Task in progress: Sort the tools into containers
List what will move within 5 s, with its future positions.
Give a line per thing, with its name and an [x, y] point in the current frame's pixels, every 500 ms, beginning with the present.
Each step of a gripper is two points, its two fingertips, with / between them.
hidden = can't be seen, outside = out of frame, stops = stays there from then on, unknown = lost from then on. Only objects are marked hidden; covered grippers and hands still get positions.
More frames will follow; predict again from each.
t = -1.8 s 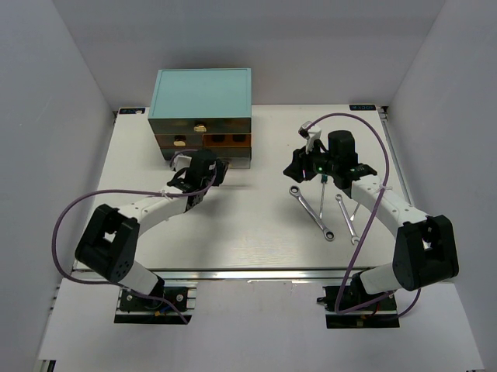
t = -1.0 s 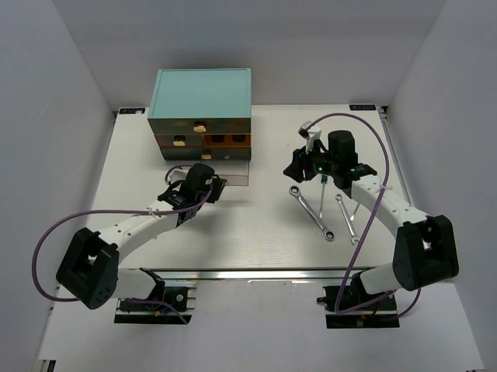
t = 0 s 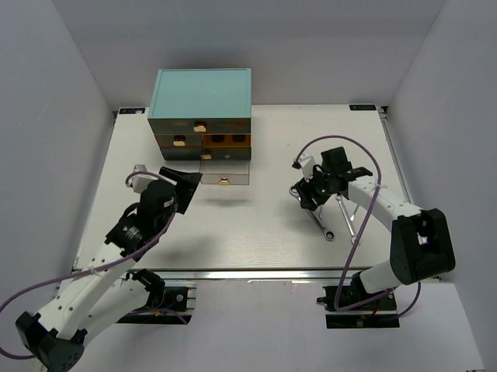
large silver ring wrench: [311, 213] [311, 213] [311, 212] [309, 211] [302, 198] [291, 171] [266, 154] [241, 154] [233, 148] [230, 152] [228, 158]
robot's left gripper: [192, 190]/[200, 174] [176, 190]/[189, 175] [173, 191]/[185, 175] [170, 192]/[182, 177] [171, 193]/[183, 177] [170, 193]/[182, 177] [170, 193]/[182, 177] [166, 194]/[177, 178] stops
robot's right gripper: [302, 206]/[311, 196] [310, 217]/[318, 210] [311, 214]/[314, 212] [308, 211]/[311, 209] [300, 196]/[302, 194] [291, 172]/[294, 171] [268, 157]/[271, 154] [239, 156]/[241, 153] [232, 147]/[235, 145] [225, 142]/[225, 142] [240, 150]/[249, 140]

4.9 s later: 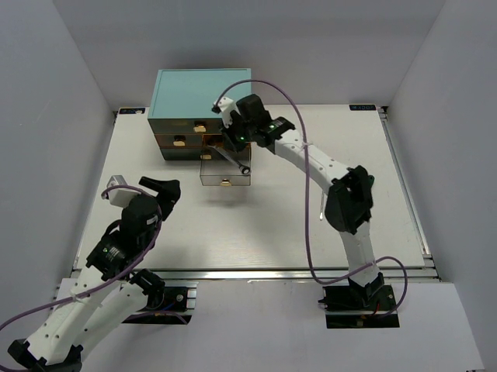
slim silver open-end wrench: hidden [348, 220] [348, 220] [347, 220] [346, 220] [344, 216] [320, 187] [267, 148] [233, 144] [228, 154] [227, 165]
robot's left gripper: [164, 197]/[177, 181] [173, 192]/[187, 177] [180, 188]/[196, 175] [176, 190]/[190, 176] [175, 191]/[189, 177] [173, 193]/[188, 179] [173, 193]/[188, 179] [174, 193]/[188, 178] [168, 192]/[183, 177] stops
robot's right gripper: [225, 145]/[225, 145] [316, 163]/[326, 157] [333, 211]/[347, 204] [340, 218]/[350, 213] [342, 221]/[347, 218] [341, 219]/[344, 218] [334, 193]/[336, 192] [262, 143]/[264, 141] [224, 151]/[225, 149] [227, 149]/[229, 145] [227, 151]/[231, 145]

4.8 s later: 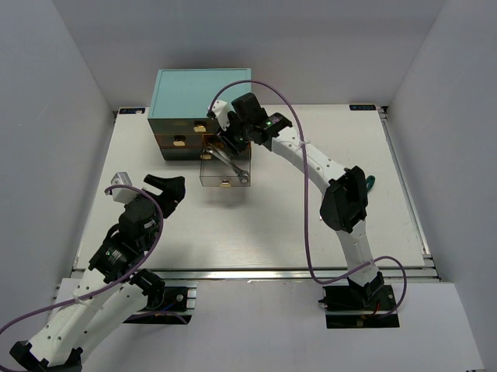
small clear drawer with gold knob: [225, 171] [225, 171] [226, 168] [228, 157] [228, 144] [228, 140] stops
wide clear drawer with gold knob: [207, 154] [207, 154] [207, 154] [207, 154] [207, 154] [207, 154] [207, 154] [207, 154] [208, 154] [206, 168] [203, 179]
robot's left gripper: [167, 192]/[182, 177] [180, 185]/[180, 185] [218, 196]/[218, 196] [227, 182]/[230, 172] [223, 159]/[225, 147] [218, 165]/[219, 164] [199, 170]/[200, 159] [205, 162]/[207, 152] [207, 156]/[207, 154] [203, 179]/[203, 178] [195, 201]/[199, 185]
robot's right gripper: [226, 150]/[230, 143] [244, 156]/[244, 156] [268, 174]/[268, 174] [285, 172]/[285, 172] [291, 177]/[291, 177] [293, 185]/[293, 185] [293, 185]/[293, 185] [295, 186]/[295, 186] [295, 186]/[295, 186] [296, 186]/[296, 186] [303, 179]/[312, 172]

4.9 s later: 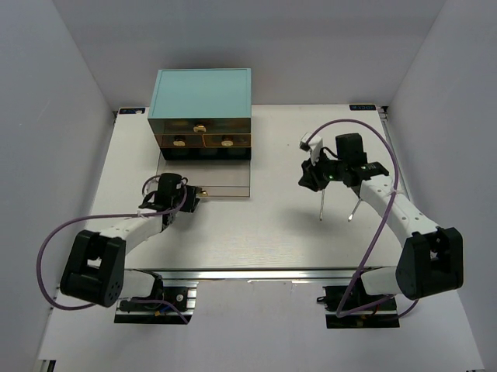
long green-handled screwdriver: [323, 188] [323, 188] [325, 187] [317, 181] [252, 171] [219, 169] [212, 174] [215, 180] stops
short green-handled screwdriver: [361, 198] [361, 198] [361, 198] [361, 198] [361, 198] [361, 198] [361, 198] [361, 198] [361, 198] [352, 193] [253, 150]
robot's left gripper: [198, 198]/[200, 188] [185, 191]/[190, 176] [164, 204]/[170, 189] [162, 207]/[169, 193] [159, 205]/[167, 191] [159, 200]/[169, 187] [185, 185]/[186, 184] [198, 180]/[208, 177] [202, 180]/[212, 177] [199, 181]/[209, 178] [185, 187]/[195, 181]
robot's right gripper: [299, 182]/[303, 177] [315, 180]/[329, 177] [319, 171]/[328, 170] [311, 172]/[316, 172] [243, 175]/[243, 169] [199, 163]/[198, 155] [222, 150]/[224, 144] [358, 171]/[376, 175] [357, 190]/[373, 196] [354, 186]/[359, 188] [240, 152]/[241, 145]

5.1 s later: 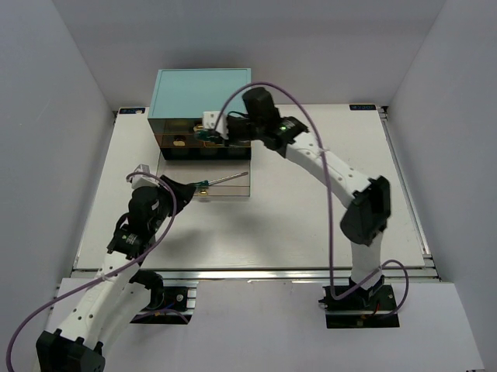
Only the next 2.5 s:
wide clear drawer with gold knob: [203, 179] [203, 179] [204, 177] [206, 166] [207, 155] [207, 154]
long green-handled screwdriver: [214, 182] [214, 183] [214, 181] [215, 165] hidden hidden
short green-handled screwdriver: [222, 137] [206, 167] [207, 169] hidden hidden hidden
robot's left gripper: [185, 194]/[194, 187] [190, 211]/[192, 208] [199, 207]/[199, 206] [209, 176]/[211, 170] [215, 162]/[215, 160] [192, 187]/[202, 170]
robot's right gripper: [211, 141]/[211, 134] [200, 173]/[199, 164] [222, 141]/[222, 141] [285, 144]/[285, 144] [301, 161]/[305, 155] [301, 171]/[318, 160]

